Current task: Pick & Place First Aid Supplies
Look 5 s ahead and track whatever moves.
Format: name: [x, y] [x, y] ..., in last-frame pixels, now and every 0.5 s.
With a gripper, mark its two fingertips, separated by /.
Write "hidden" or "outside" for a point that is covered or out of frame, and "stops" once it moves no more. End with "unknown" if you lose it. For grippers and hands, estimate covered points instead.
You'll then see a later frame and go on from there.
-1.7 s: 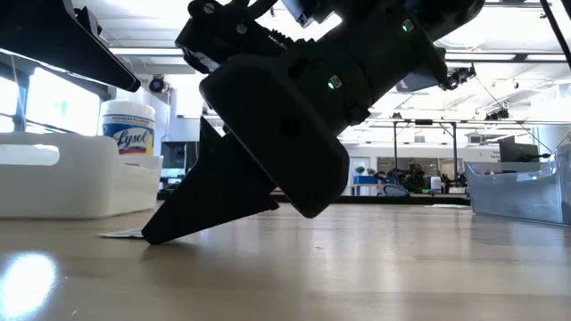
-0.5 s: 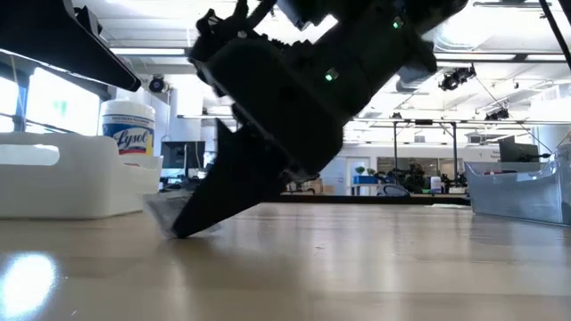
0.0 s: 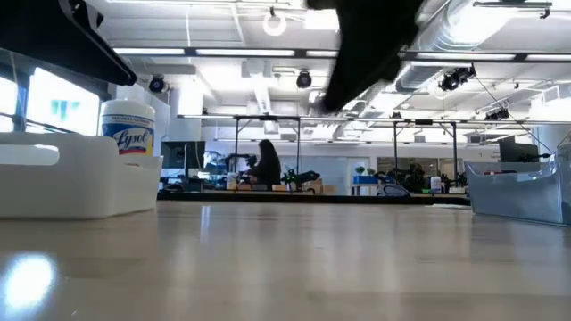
white gauze packet: [334, 107] [474, 113] hidden hidden hidden hidden hidden hidden hidden hidden hidden
robot's left gripper: [135, 79]/[129, 79] [128, 79]/[120, 78] [130, 77]/[122, 76] [130, 77]/[121, 78] [122, 83]/[110, 84] [119, 85]/[106, 87] [117, 87]/[104, 88] [120, 78]/[107, 80] [133, 14]/[123, 11] outside outside
robot's right gripper: [324, 116]/[324, 116] [478, 89]/[478, 89] outside outside outside outside outside outside [477, 110]/[483, 111] [430, 165]/[436, 165] [439, 205]/[445, 204]

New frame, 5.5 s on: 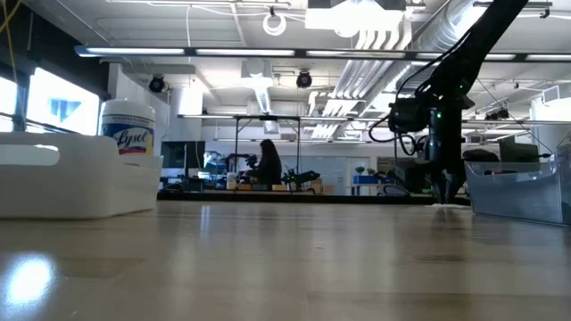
small white wipe packet: [449, 206] [429, 206] [408, 207] [383, 210] [361, 213] [313, 217] [296, 218] stops
robot's left gripper: outside outside outside outside outside outside [192, 23]/[191, 19] [263, 98]/[266, 97] [303, 158]/[307, 157] [300, 205]/[308, 214] [293, 223]/[295, 230]
robot's right gripper: [443, 205]/[449, 204] [444, 210]/[448, 209] [401, 212]/[405, 212] [376, 211]/[380, 211] [363, 211]/[366, 212] [306, 215]/[309, 217] [259, 100]/[262, 106] [346, 49]/[348, 54] [364, 64]/[365, 68] [369, 61]/[369, 66] [369, 62]/[369, 67]

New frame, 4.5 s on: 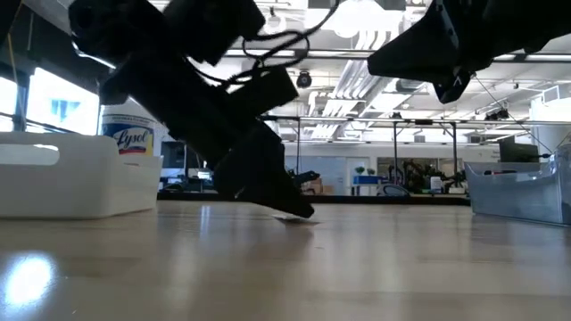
small white wipe packet: [296, 218] [296, 218] [295, 219] [274, 207] [190, 147] [122, 98] hidden hidden hidden hidden hidden
robot's left gripper: [300, 205]/[308, 214] [293, 223]/[295, 230] [293, 235]/[293, 237] [294, 194]/[294, 194] [199, 103]/[199, 103] [115, 123]/[115, 123] [121, 156]/[121, 156] [114, 186]/[114, 186] [130, 180]/[122, 183] [117, 135]/[105, 135] [118, 51]/[104, 42]
robot's right gripper: [369, 61]/[369, 66] [369, 62]/[369, 67] [369, 63]/[369, 67] [370, 64]/[370, 69] [374, 73]/[374, 78] [373, 72]/[374, 77] [374, 73]/[374, 78] [374, 75]/[375, 80] [374, 75]/[375, 80] [378, 80]/[378, 87] [373, 90]/[372, 96]

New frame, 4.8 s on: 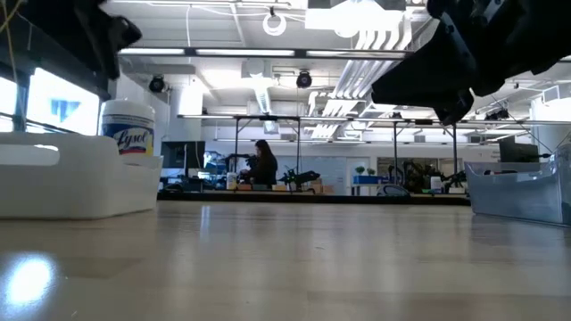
robot's left gripper: [118, 78]/[104, 73] [143, 44]/[131, 36] [178, 40]/[172, 34] [175, 25]/[170, 17] [158, 38]/[153, 31] [132, 40]/[125, 32] [134, 62]/[129, 56] [134, 74]/[132, 72] [141, 77]/[141, 77] stops
robot's right gripper: [374, 88]/[374, 95] [364, 90]/[363, 91] [376, 18]/[376, 18] [408, 6]/[407, 6] [448, 39]/[448, 39] [450, 65]/[450, 66] [453, 62]/[453, 62] [449, 68]/[449, 69] [447, 81]/[446, 82] stops

